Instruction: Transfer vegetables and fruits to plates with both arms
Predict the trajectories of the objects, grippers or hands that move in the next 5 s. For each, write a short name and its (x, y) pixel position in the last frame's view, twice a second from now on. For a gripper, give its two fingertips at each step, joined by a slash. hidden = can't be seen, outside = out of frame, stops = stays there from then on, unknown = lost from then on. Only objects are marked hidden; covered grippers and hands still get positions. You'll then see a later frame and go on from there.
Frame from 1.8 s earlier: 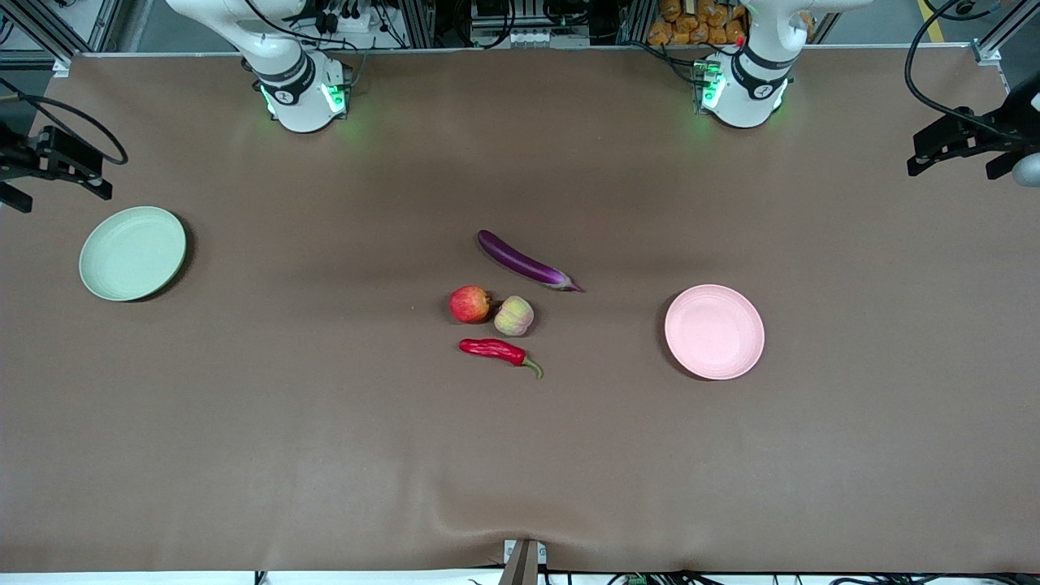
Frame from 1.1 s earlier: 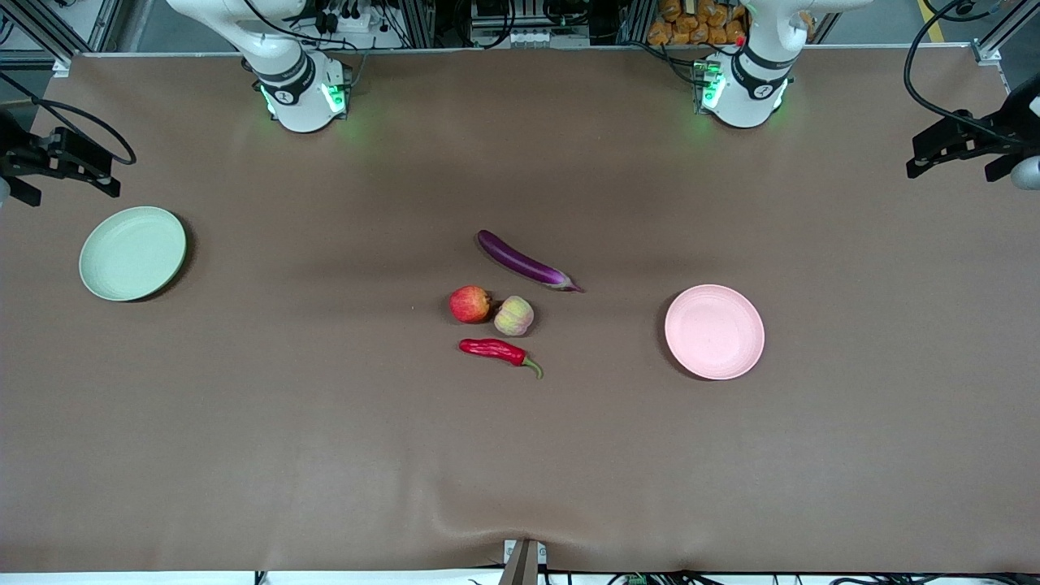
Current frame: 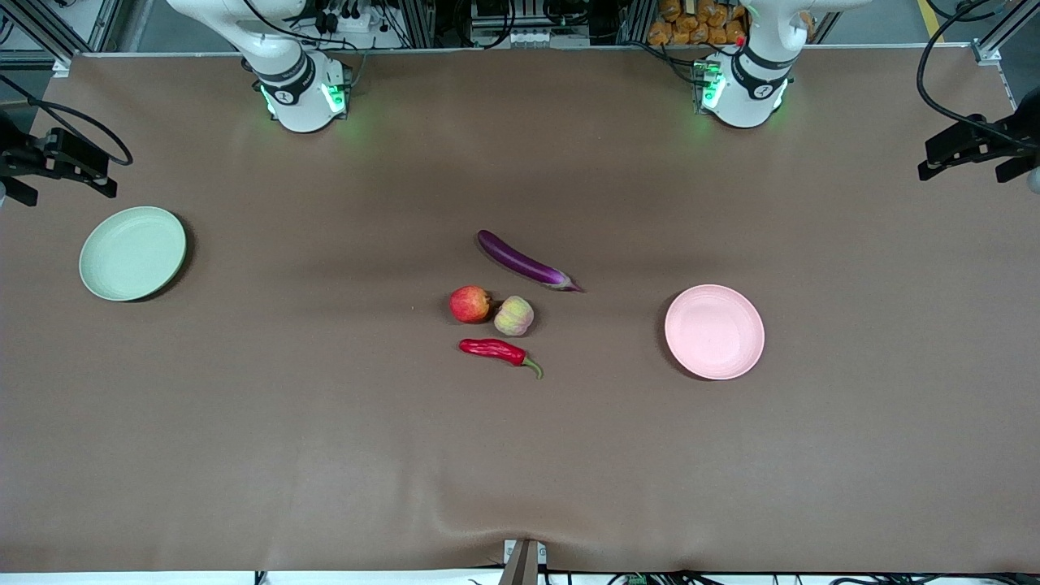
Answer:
robot's left gripper: (921, 175)/(993, 176) (921, 176)/(993, 178) (919, 174)/(990, 177) (920, 174)/(991, 177) (913, 174)/(985, 178) (911, 188)/(979, 191) (831, 227)/(884, 224) (681, 282)/(729, 261) (595, 305)/(632, 275) (554, 297)/(578, 261) (547, 294)/(559, 257)
robot's right gripper: (41, 200)/(113, 192) (40, 200)/(113, 192) (42, 204)/(115, 195) (42, 208)/(114, 199) (40, 210)/(112, 203) (41, 210)/(113, 203) (41, 211)/(113, 203) (45, 215)/(116, 207) (50, 225)/(119, 218) (66, 243)/(132, 236) (97, 266)/(157, 262)

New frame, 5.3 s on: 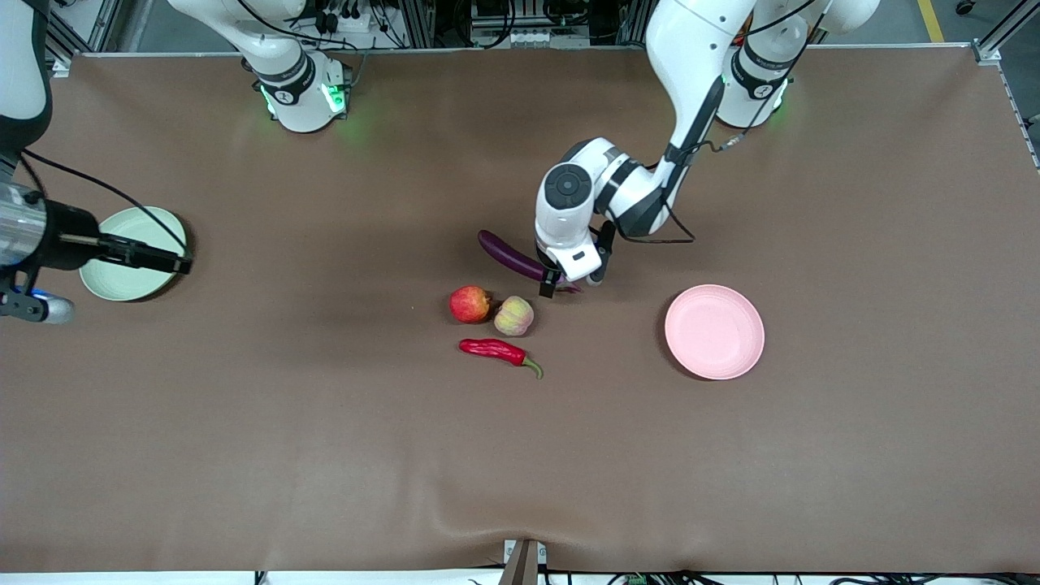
purple eggplant: (526, 263) (526, 263) (526, 263) (554, 261) (586, 258) (647, 278) (704, 320) stops
red pomegranate: (470, 304) (470, 304) (470, 304) (470, 304) (470, 304) (470, 304) (470, 304) (466, 301) (303, 292) (146, 283) (87, 269)
robot's left gripper: (548, 290)/(559, 253) (548, 293)/(557, 257) (546, 288)/(552, 266) (547, 279)/(551, 265) (590, 267)/(594, 252) (687, 309)/(692, 293) (736, 350)/(741, 335) (738, 352)/(742, 337) (736, 342)/(740, 328) (737, 354)/(746, 317) (752, 358)/(763, 313)
robot's right gripper: (138, 256)/(186, 266) (219, 245)/(260, 268) (307, 247)/(342, 280) (394, 247)/(422, 285) (424, 266)/(446, 304) (453, 271)/(472, 308) (458, 281)/(474, 318) (461, 285)/(475, 314) (335, 266)/(363, 292) (127, 279)/(164, 288) (84, 266)/(113, 265)

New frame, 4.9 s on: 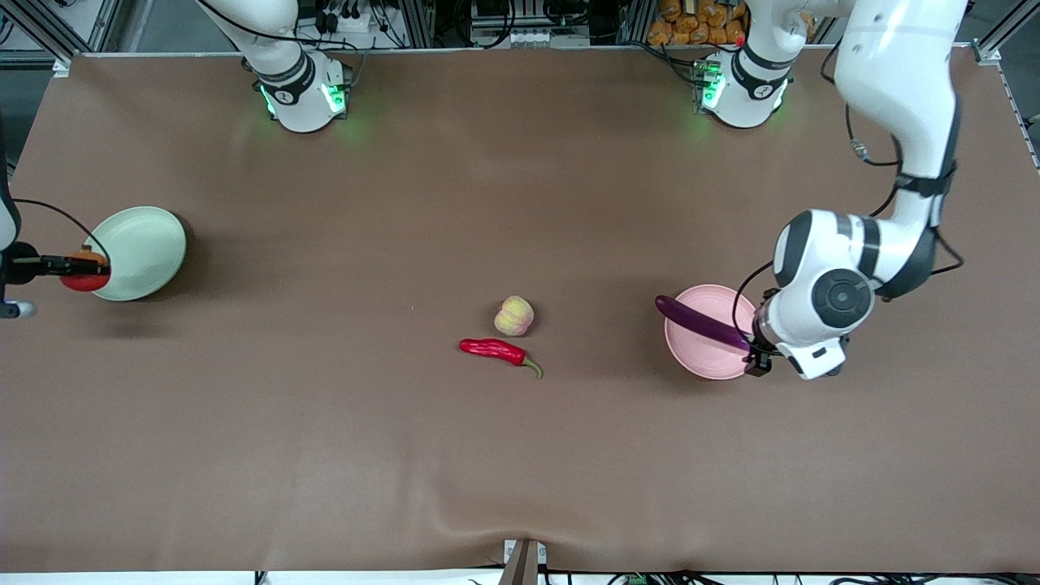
red pomegranate: (85, 271) (98, 261) (102, 260) (101, 263) (106, 267) stops
red chili pepper: (499, 353) (499, 353) (499, 353) (499, 353) (499, 353) (499, 353) (499, 353) (488, 359) (483, 368) (514, 366) (566, 356)
robot's left gripper: (748, 360)/(758, 316) (679, 339)/(700, 294) (587, 350)/(609, 310) (532, 377)/(545, 339) (531, 392)/(541, 355) (522, 390)/(532, 355) (519, 384)/(528, 352) (518, 373)/(520, 366) (516, 375)/(517, 373) (539, 388)/(539, 385) (601, 383)/(601, 381)
robot's right gripper: (75, 270)/(106, 270) (90, 260)/(118, 253) (91, 259)/(119, 251) (90, 263)/(118, 255) (88, 265)/(118, 256) (79, 269)/(115, 258) (61, 294)/(102, 280) (86, 288)/(129, 283) (137, 270)/(182, 276) (209, 256)/(254, 273) (342, 250)/(383, 277)

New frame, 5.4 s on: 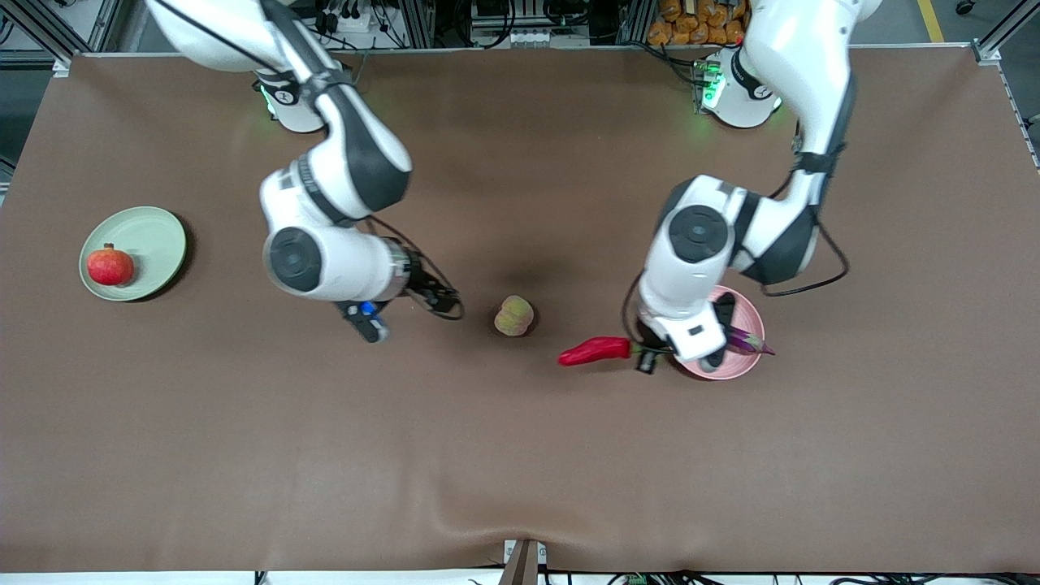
yellow-green peach: (514, 315) (514, 315) (514, 315) (514, 315) (512, 315) (510, 315) hidden (257, 276) (188, 250) (135, 248) (128, 250)
red chili pepper: (603, 349) (688, 313) (736, 287) (745, 282) (741, 292) (736, 306) (729, 311) stops
robot's left gripper: (648, 359)/(649, 356) (744, 325)/(746, 323) (782, 311)/(784, 308) (779, 301)/(781, 299) (783, 317)/(784, 315) (772, 327)/(774, 325) (768, 330)/(774, 323) (761, 341)/(783, 312) (770, 347)/(796, 312) (775, 335)/(808, 303) (788, 313)/(834, 293)
robot's right gripper: (424, 259)/(456, 294) (495, 276)/(519, 312) (497, 287)/(525, 319) (505, 292)/(534, 320) (504, 298)/(530, 321) (500, 303)/(523, 323) (408, 286)/(437, 308) (280, 271)/(313, 287) (185, 237)/(215, 247) (116, 240)/(146, 241) (119, 247)/(149, 247)

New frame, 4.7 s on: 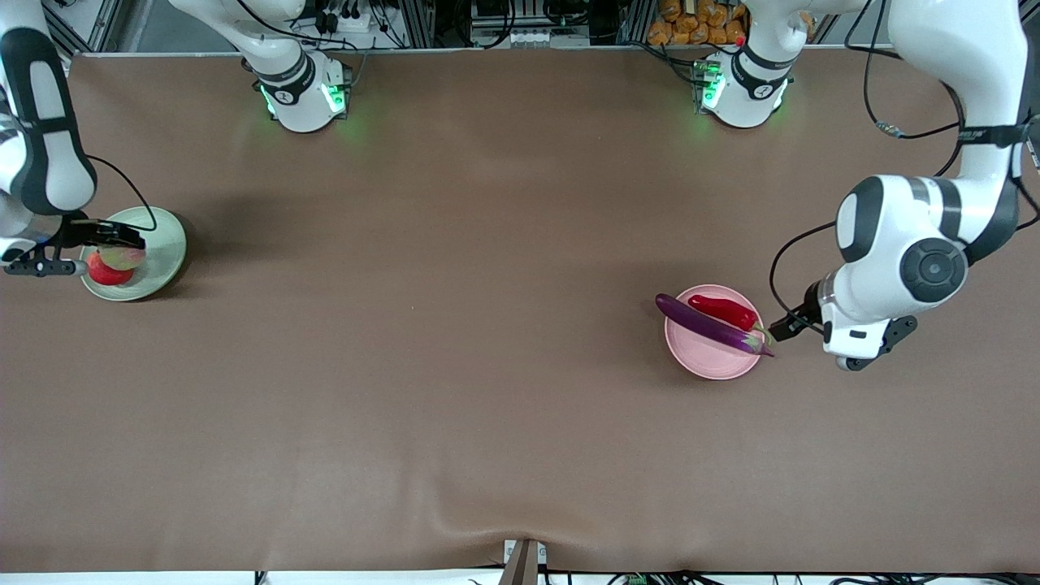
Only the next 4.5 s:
yellow-green peach: (122, 250) (131, 250) (141, 250) stops
robot's left gripper: (777, 329)/(815, 300) (795, 303)/(843, 286) (837, 262)/(894, 254) (858, 235)/(921, 230) (895, 201)/(964, 199) (890, 191)/(958, 192) (891, 177)/(961, 179) (880, 174)/(949, 177) (877, 178)/(946, 181) unknown
robot's right gripper: (111, 244)/(142, 244) (122, 246)/(152, 247) (116, 247)/(154, 247) (65, 307)/(115, 297) (103, 341)/(162, 332) (109, 289)/(175, 287) (81, 228)/(151, 222) (54, 222)/(129, 216) (52, 222)/(124, 215) unknown

